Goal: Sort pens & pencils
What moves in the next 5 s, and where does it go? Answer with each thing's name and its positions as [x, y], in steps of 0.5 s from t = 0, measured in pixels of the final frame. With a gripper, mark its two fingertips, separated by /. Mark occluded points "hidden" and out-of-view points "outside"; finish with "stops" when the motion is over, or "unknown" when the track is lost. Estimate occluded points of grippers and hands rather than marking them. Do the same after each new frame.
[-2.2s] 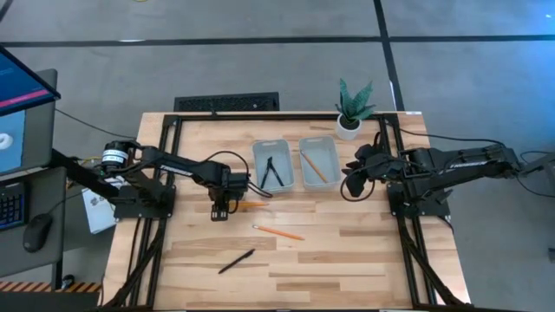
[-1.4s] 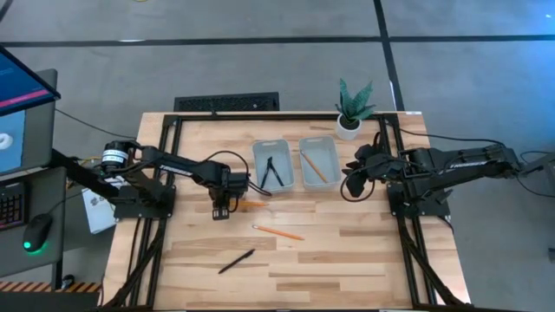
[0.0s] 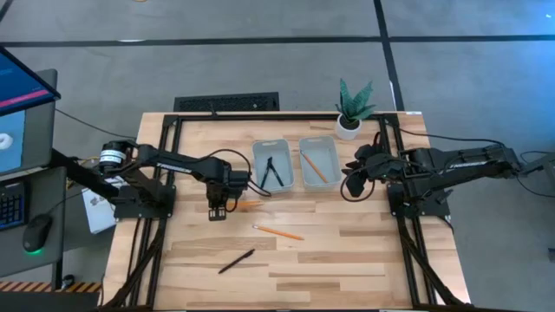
orange pencil: [240, 204] [241, 197] [265, 169] [280, 153] [289, 145] [293, 146] [297, 146] [298, 146] [297, 145] [297, 138] [297, 132]
robot's left gripper: [218, 205]/[218, 206] [223, 200]/[223, 201] [247, 177]/[247, 179] [268, 159]/[268, 161] [276, 158]/[276, 160] [280, 160]/[280, 161] [284, 163]/[284, 164] [284, 162]/[285, 164] [284, 161]/[285, 162] [283, 150]/[283, 151] [285, 146]/[285, 147]
robot's right gripper: [342, 170]/[346, 165] [337, 168]/[341, 162] [327, 166]/[332, 157] [323, 155]/[326, 144] [301, 160]/[303, 147] [291, 155]/[293, 145] stops

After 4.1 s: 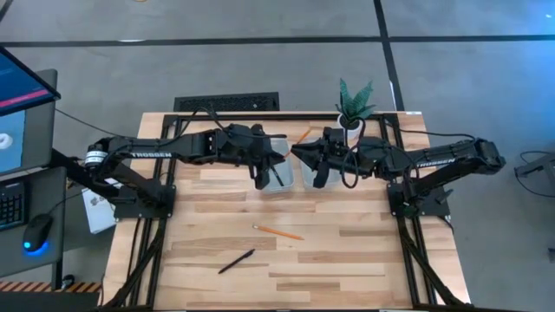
orange pencil: [297, 145] [297, 137] [297, 131] [296, 129] [295, 127] [297, 129] stops
robot's left gripper: [284, 157]/[284, 159] [283, 150]/[283, 151] [285, 146]/[285, 147] [285, 144]/[286, 146] [286, 139]/[286, 140] [284, 142]/[284, 143] [286, 147]/[286, 148] [285, 151]/[285, 153] stops
robot's right gripper: [292, 149]/[293, 145] [292, 149]/[293, 146] [291, 151]/[293, 146] [290, 154]/[294, 140] [290, 153]/[295, 138] [291, 141]/[297, 128] [292, 138]/[297, 125] [292, 136]/[298, 125] [294, 133]/[297, 127] stops

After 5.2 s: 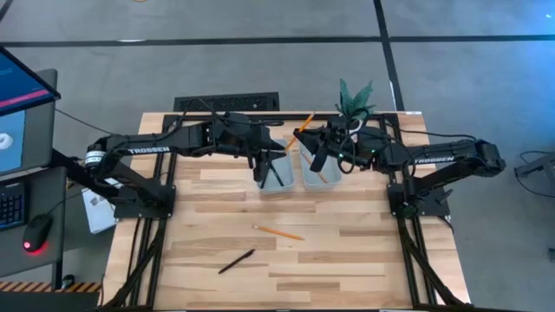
orange pencil: [298, 133] [298, 134] [300, 144] [311, 152] [318, 158] [317, 159] [317, 159] [317, 159] [315, 161] stops
robot's left gripper: [285, 149]/[285, 154] [276, 157]/[276, 162] [263, 164]/[263, 170] stops
robot's right gripper: [295, 131]/[296, 129] [294, 131]/[296, 129] [294, 143]/[295, 139] [312, 145]/[312, 142] [321, 156]/[319, 153] [321, 159]/[319, 157] [321, 164]/[319, 161] [321, 163]/[319, 161] [322, 165]/[318, 159] [321, 168]/[315, 161] [317, 157]/[313, 149]

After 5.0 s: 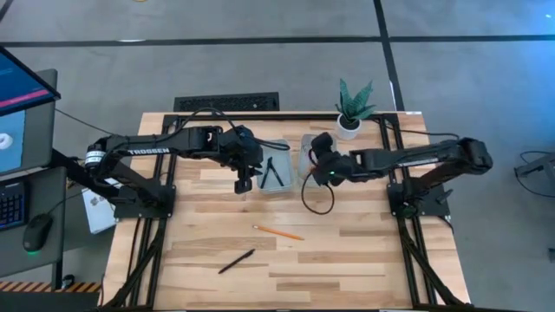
robot's left gripper: [261, 168]/[261, 173] [268, 168]/[268, 173] [273, 167]/[273, 173] [256, 154]/[258, 160] [245, 159]/[246, 165] [233, 165]/[234, 171] [231, 171]/[232, 176] stops
robot's right gripper: [317, 157]/[313, 149] [308, 149]/[314, 137] [304, 168]/[309, 156] [304, 171]/[308, 159] [303, 181]/[306, 170] [286, 208]/[287, 197] [272, 223]/[274, 211] [279, 236]/[283, 225] [289, 236]/[292, 225] [292, 239]/[295, 229] [285, 239]/[289, 229]

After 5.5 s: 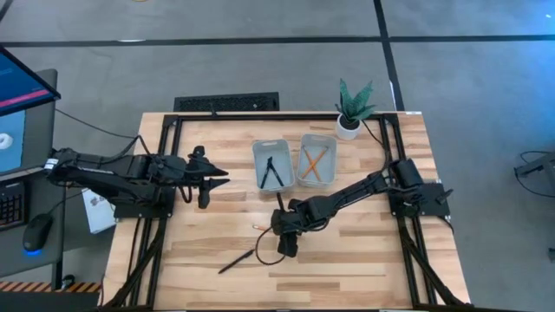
orange pencil: [278, 232] [278, 232] [279, 231] [281, 230] [281, 225] [273, 224] [265, 210] [274, 176] [297, 148] [310, 146] [313, 158]
robot's right gripper: [282, 238]/[285, 228] [283, 238]/[285, 228] [287, 234]/[288, 229] [292, 232]/[293, 228] [292, 230]/[293, 227] [283, 231]/[284, 227] [275, 218]/[276, 214] [287, 178]/[289, 175] [307, 152]/[310, 149] [319, 158]/[321, 155] [322, 168]/[325, 166]

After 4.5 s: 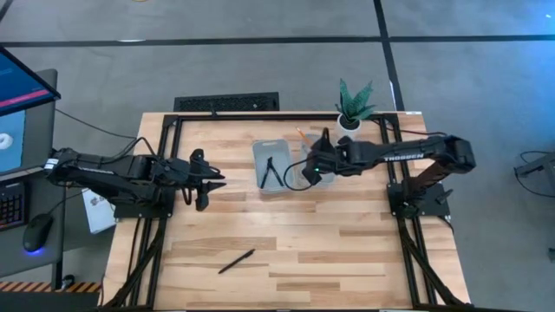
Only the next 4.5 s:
orange pencil: [310, 146] [313, 158] [313, 160] stops
robot's left gripper: [225, 178]/[226, 183] [225, 176]/[226, 181] [225, 176]/[226, 181] [225, 176]/[226, 181] [225, 175]/[226, 180] [225, 175]/[226, 180] [224, 175]/[226, 180] [225, 175]/[226, 180] [229, 173]/[231, 181] [239, 184]/[241, 192]
robot's right gripper: [319, 158]/[321, 155] [322, 168]/[325, 166] [323, 169]/[326, 167] [323, 168]/[327, 166] [320, 166]/[324, 163] [307, 151]/[310, 147] [312, 169]/[315, 165] [323, 190]/[325, 186] [337, 192]/[338, 188] [341, 191]/[341, 187]

